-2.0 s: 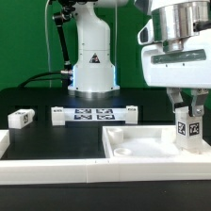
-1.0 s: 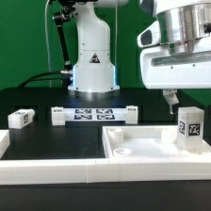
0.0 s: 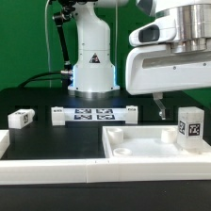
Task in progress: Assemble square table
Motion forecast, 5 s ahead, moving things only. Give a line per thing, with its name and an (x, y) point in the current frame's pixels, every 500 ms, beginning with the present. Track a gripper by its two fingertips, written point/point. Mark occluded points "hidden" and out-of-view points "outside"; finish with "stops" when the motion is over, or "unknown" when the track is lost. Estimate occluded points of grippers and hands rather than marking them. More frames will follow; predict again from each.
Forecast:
gripper: (171, 119)/outside (173, 122)/(208, 117) (182, 121)/(199, 119) (179, 120)/(197, 119) (181, 119)/(195, 121) (185, 119)/(194, 121) (181, 118)/(200, 122) (173, 120)/(209, 121) (176, 120)/outside (181, 121)/(204, 119) (184, 121)/(201, 119)

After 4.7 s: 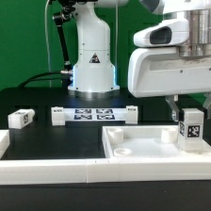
gripper: (184, 121)/(201, 119) (183, 120)/(201, 120) (185, 119)/(202, 121) (188, 119)/(200, 122) (188, 118)/(203, 123) (180, 118)/outside (176, 120)/outside (174, 123)/outside (181, 122)/(203, 120) (183, 122)/(201, 121) (182, 121)/(200, 122)

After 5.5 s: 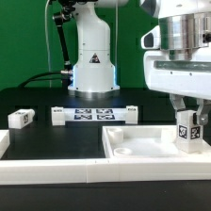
gripper: (186, 120)/(199, 124) (190, 120)/(197, 125) (185, 119)/(205, 127) (178, 120)/outside (175, 122)/outside (174, 124)/outside (183, 123)/(201, 122) (182, 123)/(200, 123) (185, 122)/(199, 125) (189, 122)/(196, 126) (192, 122)/(195, 126)

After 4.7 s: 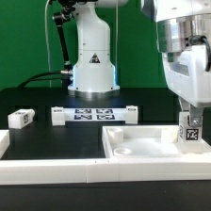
gripper: (190, 122)/(196, 126) (190, 121)/(196, 127) (181, 121)/(205, 128) (178, 121)/outside (174, 122)/outside (177, 122)/(209, 121) (183, 121)/(202, 121) (183, 120)/(199, 122) (184, 120)/(195, 123) (186, 120)/(192, 123) (187, 119)/(194, 124)

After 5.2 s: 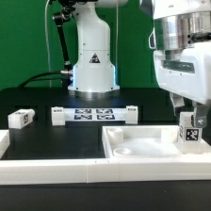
white table leg with tags: (191, 134) (191, 134) (191, 134) (191, 134) (191, 134) (184, 134) (177, 133) (173, 133) stops
white square tabletop: (152, 146) (152, 146) (152, 146) (152, 146) (152, 146) (147, 145) (142, 144) (139, 144) stops
gripper: (183, 118)/(200, 126) (177, 119)/(208, 124) (176, 121)/outside (176, 124)/outside (184, 124)/(202, 123) (180, 123)/(199, 124) (169, 122)/(186, 125) (163, 118)/(197, 122) (160, 115)/(200, 117) (160, 115)/(198, 116) (153, 115)/(191, 115)

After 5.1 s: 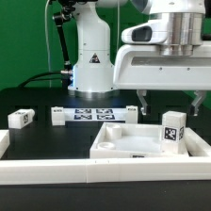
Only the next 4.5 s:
gripper: (151, 115)/(188, 115) (120, 110)/(153, 110) (117, 110)/(148, 110) (111, 107)/(140, 107) (115, 108)/(143, 107) (116, 108)/(144, 107) (121, 107)/(148, 106) (119, 109)/(145, 108) (116, 113)/(143, 112) (117, 116)/(143, 116)

